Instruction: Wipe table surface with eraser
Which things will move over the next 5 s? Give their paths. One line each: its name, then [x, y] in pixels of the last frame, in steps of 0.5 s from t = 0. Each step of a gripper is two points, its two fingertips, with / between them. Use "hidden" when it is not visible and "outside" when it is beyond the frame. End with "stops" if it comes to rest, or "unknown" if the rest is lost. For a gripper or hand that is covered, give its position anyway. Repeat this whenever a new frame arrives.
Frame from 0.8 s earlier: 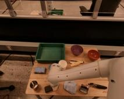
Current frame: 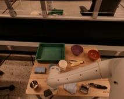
black rectangular eraser: [51, 92] [54, 90] [56, 89] [52, 87] [50, 87] [52, 89] [51, 88] [51, 88] [53, 87] [54, 86] [53, 89]
robot's right gripper: [52, 90]/[51, 88] [56, 87]/[56, 86] [58, 87]/[57, 85] [54, 85]/[54, 84] [49, 84]/[49, 83] [53, 86]/[53, 85] [52, 86]/[52, 84] [52, 86]/[52, 84] [54, 84]/[54, 83] [56, 85]/[56, 83] [55, 87]/[54, 85]

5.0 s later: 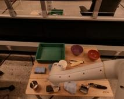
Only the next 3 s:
robot's right gripper: [55, 87]/[54, 85] [53, 88]/[53, 85] [54, 92]/[51, 81] [54, 93]/[51, 79] [54, 93]/[51, 78] [52, 91]/[48, 75] [51, 90]/[47, 76]

